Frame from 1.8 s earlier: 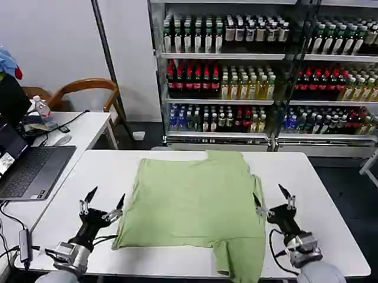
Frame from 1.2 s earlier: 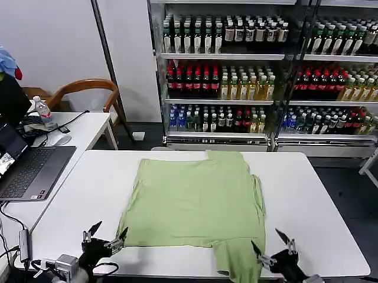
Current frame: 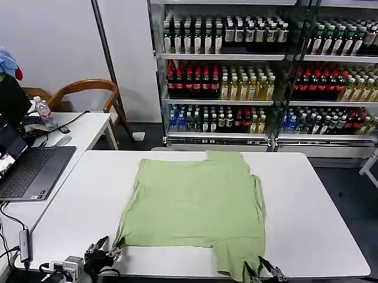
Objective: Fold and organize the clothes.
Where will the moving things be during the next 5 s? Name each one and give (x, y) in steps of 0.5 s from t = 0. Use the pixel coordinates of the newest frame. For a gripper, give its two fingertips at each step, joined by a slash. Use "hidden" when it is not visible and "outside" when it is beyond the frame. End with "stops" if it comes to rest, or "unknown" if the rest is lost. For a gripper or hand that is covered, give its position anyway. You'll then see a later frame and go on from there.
light green shirt: (197, 205) (197, 205) (196, 199) (196, 191) (196, 185) (196, 185) (196, 185) (196, 187) (196, 192) (197, 208) (196, 221)
robot's left gripper: (116, 239)/(117, 239) (121, 236)/(122, 236) (124, 212)/(125, 212) (129, 192)/(130, 193) (122, 187)/(140, 189) (119, 192)/(137, 194) (127, 203)/(130, 204) (129, 207)/(130, 207) (127, 216)/(128, 216) (121, 237)/(122, 237) (104, 248)/(125, 253)
robot's right gripper: (253, 266)/(253, 266) (253, 254)/(253, 254) (255, 214)/(255, 214) (246, 191)/(246, 191) (234, 190)/(251, 184) (244, 194)/(262, 189) (255, 205)/(255, 205) (254, 209)/(254, 209) (260, 216)/(260, 216) (264, 235)/(264, 235) (255, 251)/(276, 244)

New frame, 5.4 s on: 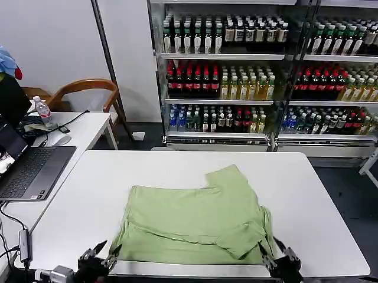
light green shirt: (196, 223) (196, 223) (196, 223) (196, 223) (195, 223) (194, 222) (193, 221) (193, 222) (192, 225) (191, 230) (191, 233)
robot's left gripper: (105, 237)/(127, 242) (115, 203)/(136, 208) (128, 184)/(146, 188) (127, 183)/(143, 187) (125, 184)/(141, 187) (135, 186)/(136, 187) (136, 187)/(137, 187) (133, 187)/(134, 188) (129, 193)/(130, 193) (128, 203)/(129, 204) (124, 210)/(125, 210)
robot's right gripper: (256, 236)/(278, 229) (248, 197)/(268, 194) (235, 172)/(252, 170) (226, 163)/(242, 161) (224, 166)/(239, 164) (231, 167)/(231, 167) (231, 164)/(231, 164) (238, 171)/(238, 171) (245, 186)/(245, 186) (253, 197)/(253, 197) (258, 210)/(258, 210)

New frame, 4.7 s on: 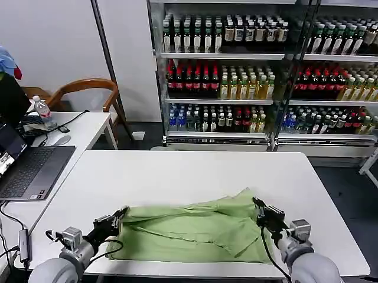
light green shirt: (191, 232) (190, 234) (190, 236) (190, 237) (190, 237) (190, 237) (191, 237) (189, 237) (166, 235) (133, 231) (150, 231)
robot's left gripper: (126, 208)/(127, 208) (124, 211)/(125, 211) (121, 214)/(122, 214) (110, 212)/(130, 218) (107, 215)/(128, 217) (108, 230)/(130, 229) (122, 234)/(123, 234) (125, 234)/(126, 234) (98, 220)/(99, 220) (61, 204)/(62, 204) (119, 207)/(120, 207)
robot's right gripper: (256, 202)/(256, 202) (261, 213)/(261, 213) (263, 223)/(263, 223) (251, 231)/(272, 226) (254, 222)/(276, 217) (255, 220)/(279, 215) (256, 221)/(279, 216) (255, 221)/(278, 216) (253, 218)/(276, 212) (251, 216)/(274, 211) (265, 217)/(289, 212)

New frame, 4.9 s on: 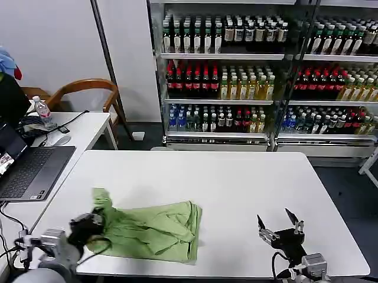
light green shirt: (148, 231) (159, 232) (162, 230) (163, 230) (162, 232) (162, 232) (162, 232) (163, 232) (150, 231) (99, 220) (73, 214)
robot's left gripper: (106, 204)/(107, 204) (154, 214)/(156, 214) (160, 207)/(181, 214) (174, 199)/(195, 205) (155, 192)/(177, 199) (120, 213)/(141, 214) (129, 224)/(130, 224) (134, 228)/(135, 228) (127, 220)/(128, 220) (73, 200)/(74, 199) (33, 183)/(34, 183)
robot's right gripper: (262, 216)/(286, 211) (275, 221)/(299, 218) (278, 221)/(302, 218) (280, 219)/(305, 215) (273, 213)/(297, 209) (272, 209)/(296, 204) (272, 210)/(297, 205) (273, 211)/(297, 206) (269, 210)/(293, 205) (256, 204)/(279, 198) (247, 203)/(269, 197)

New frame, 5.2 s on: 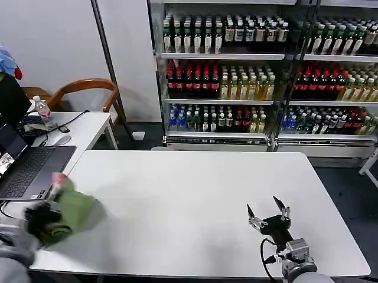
light green shirt: (63, 212) (117, 225) (146, 221) (161, 221) (169, 222) (169, 222) (173, 219) (187, 208) (194, 199) stops
robot's left gripper: (59, 190)/(61, 190) (146, 209)/(147, 209) (173, 199)/(174, 199) (186, 195)/(207, 197) (170, 182)/(191, 184) (93, 181)/(116, 183) (73, 187)/(98, 189) (71, 189)/(97, 191) (72, 188)/(98, 190) (79, 186)/(104, 188) (84, 184)/(109, 187)
robot's right gripper: (250, 205)/(272, 198) (258, 206)/(281, 200) (266, 202)/(290, 196) (271, 199)/(295, 193) (249, 196)/(271, 190) (193, 209)/(212, 199) (185, 217)/(202, 206) (202, 210)/(218, 201) (205, 194)/(221, 185) (225, 175)/(243, 166) (250, 164)/(269, 158)

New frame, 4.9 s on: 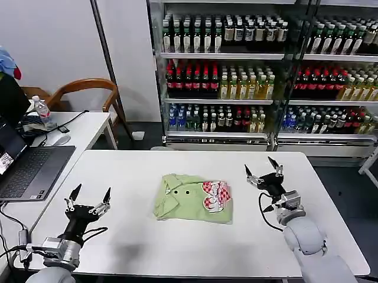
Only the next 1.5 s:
robot's left gripper: (84, 184)/(109, 187) (86, 181)/(110, 185) (92, 170)/(117, 176) (103, 157)/(127, 165)
robot's right gripper: (247, 165)/(266, 159) (253, 166)/(274, 160) (262, 165)/(282, 159) (270, 167)/(291, 160)

